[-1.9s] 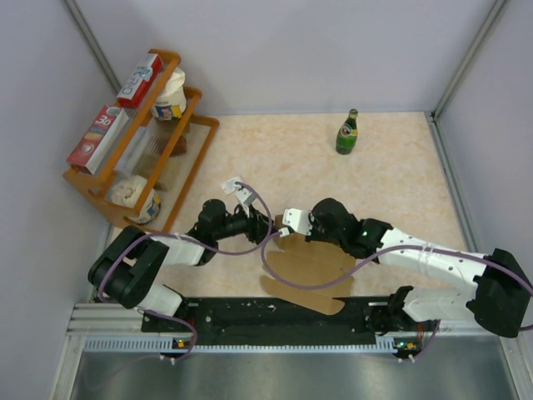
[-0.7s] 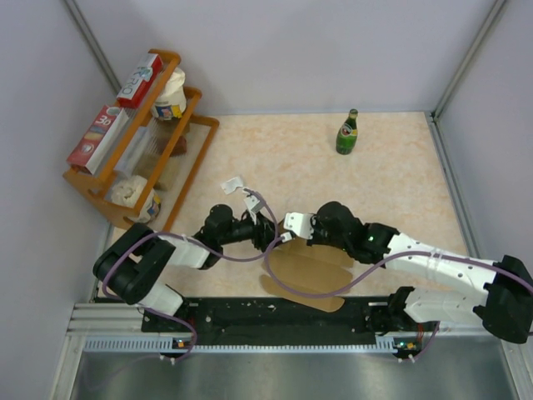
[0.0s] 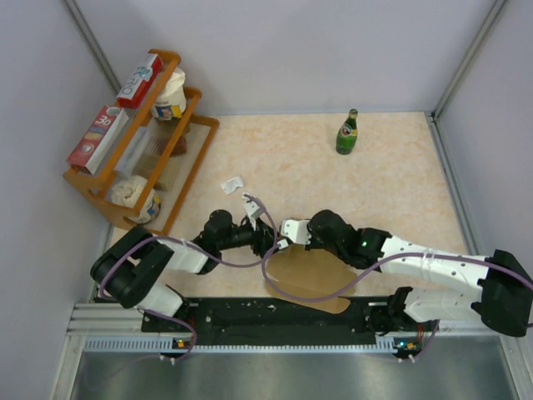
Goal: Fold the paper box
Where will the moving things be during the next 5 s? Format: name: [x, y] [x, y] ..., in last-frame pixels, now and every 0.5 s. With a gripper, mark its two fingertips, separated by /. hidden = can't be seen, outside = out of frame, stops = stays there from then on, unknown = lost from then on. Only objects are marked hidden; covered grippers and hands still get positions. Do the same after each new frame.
brown cardboard box blank: [313, 266] [316, 264] [320, 264] [325, 263] [327, 262] [329, 262] [329, 258] [327, 254] stops
robot's left gripper: [281, 234]/[287, 245] [283, 237]/[288, 248] [282, 240]/[287, 251] [285, 245]/[288, 257] [285, 248]/[288, 260] [288, 246]/[291, 258] [291, 245]/[295, 258] [292, 242]/[297, 252] [294, 245]/[296, 250] [280, 242]/[287, 253] [258, 227]/[268, 237]

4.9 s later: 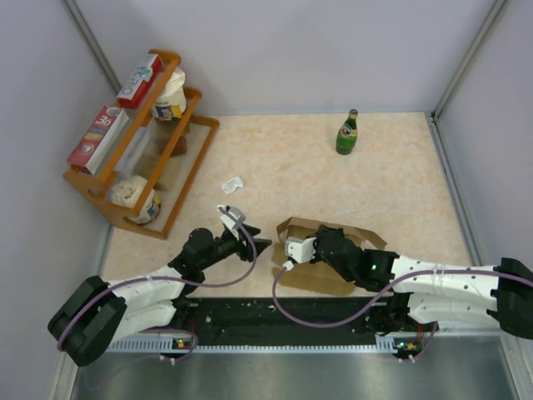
brown cardboard box blank: [325, 255] [325, 255] [322, 257] [323, 258] [323, 259] [323, 259] [319, 261] [309, 263] [304, 264] stops
robot's left gripper: [261, 230]/[271, 240] [266, 226]/[275, 235] [277, 230]/[283, 240] [281, 233]/[287, 245] [288, 229]/[294, 241] [287, 226]/[296, 237] [289, 227]/[296, 235] [287, 226]/[292, 231] [285, 227]/[291, 233] [286, 229]/[290, 232] [290, 230]/[290, 230]
robot's right gripper: [320, 225]/[320, 225] [320, 225]/[320, 225] [319, 227]/[319, 227] [320, 228]/[320, 227] [320, 228]/[320, 228] [320, 229]/[320, 228] [316, 235]/[316, 232] [312, 240]/[312, 235] [308, 245]/[309, 239] [307, 248]/[308, 240] [305, 250]/[307, 239]

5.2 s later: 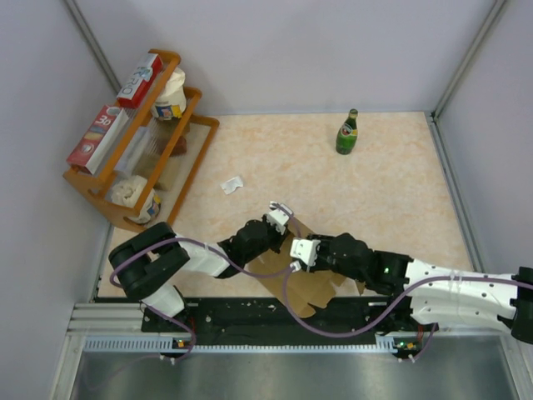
robot's left gripper: [290, 229]/[290, 229] [286, 227]/[286, 227] [285, 226]/[285, 226] [286, 226]/[286, 226] [285, 225]/[288, 227] [282, 225]/[289, 230] [273, 220]/[293, 233] [260, 228]/[279, 241] [256, 228]/[276, 240] [255, 226]/[275, 238] [256, 218]/[276, 231]
robot's right gripper: [303, 250]/[306, 238] [304, 228]/[305, 226] [302, 226]/[302, 225] [296, 231]/[296, 230] [296, 232]/[296, 232] [297, 232]/[297, 231] [298, 230]/[298, 230] [305, 222]/[310, 218] [338, 245]/[356, 244] [357, 269]/[378, 272] [356, 269]/[368, 271]

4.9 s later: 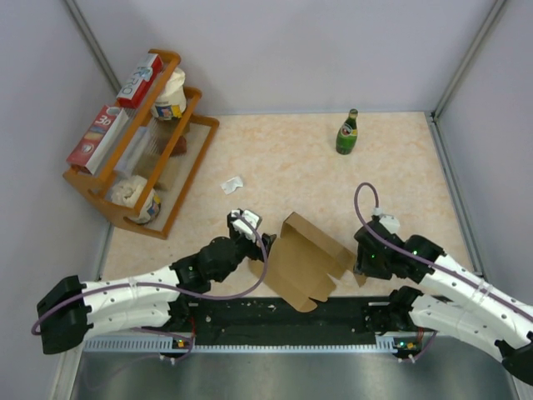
brown cardboard box blank: [305, 262] [304, 262] [302, 252] [302, 242] [300, 238] [291, 245] [285, 248] stops
robot's left gripper: [255, 222]/[275, 234] [280, 178]/[300, 192] [321, 173]/[337, 188] [326, 185]/[337, 196] [323, 197]/[330, 207] [288, 205]/[295, 210] [279, 210]/[287, 215] [261, 203]/[273, 208] [239, 186]/[263, 192] [238, 179]/[262, 185] [264, 197]/[270, 200]
robot's right gripper: [356, 269]/[369, 271] [355, 267]/[358, 267] [354, 264]/[354, 265] [356, 260]/[356, 260] [355, 248]/[355, 248] [344, 233]/[344, 233] [332, 218]/[332, 218] [323, 215]/[325, 214] [322, 207]/[332, 202] [327, 209]/[338, 208] [320, 226]/[322, 226]

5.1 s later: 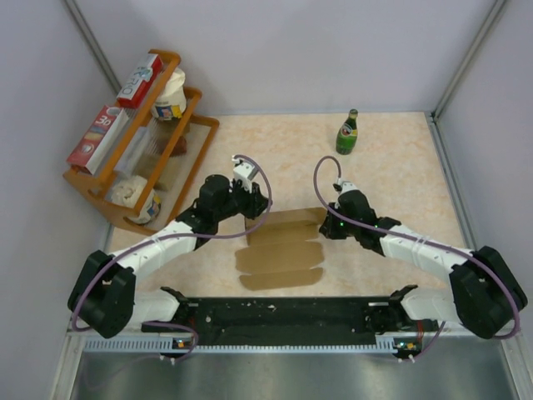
robot's left gripper: [268, 199]/[271, 201] [274, 207]/[274, 207] [275, 211]/[275, 211] [278, 215]/[278, 215] [278, 215]/[278, 215] [279, 215]/[279, 215] stops
robot's right gripper: [321, 229]/[321, 229] [325, 231]/[325, 231] [324, 230]/[324, 230] [320, 230]/[320, 230] [314, 232]/[314, 232] [307, 231]/[307, 231] [301, 230]/[302, 230] [301, 231]/[301, 231] [302, 229]/[302, 229] [317, 222]/[317, 222] [327, 212]/[339, 209]

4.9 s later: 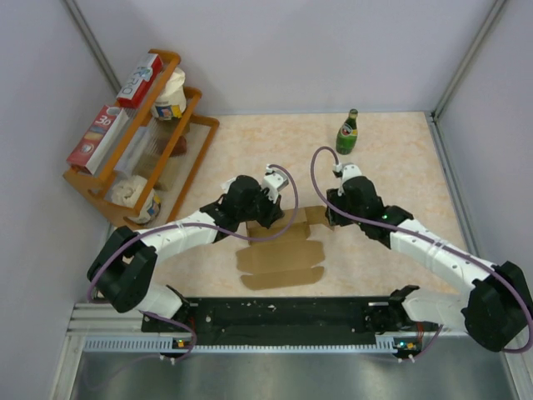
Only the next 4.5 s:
robot's right gripper: [327, 213]/[338, 211] [329, 215]/[339, 211] [328, 213]/[335, 211] [329, 213]/[331, 212] [323, 214]/[324, 214] [317, 218]/[318, 218] [314, 224]/[315, 224] [307, 231]/[311, 229] [302, 226]/[310, 221] [328, 212]/[343, 209]

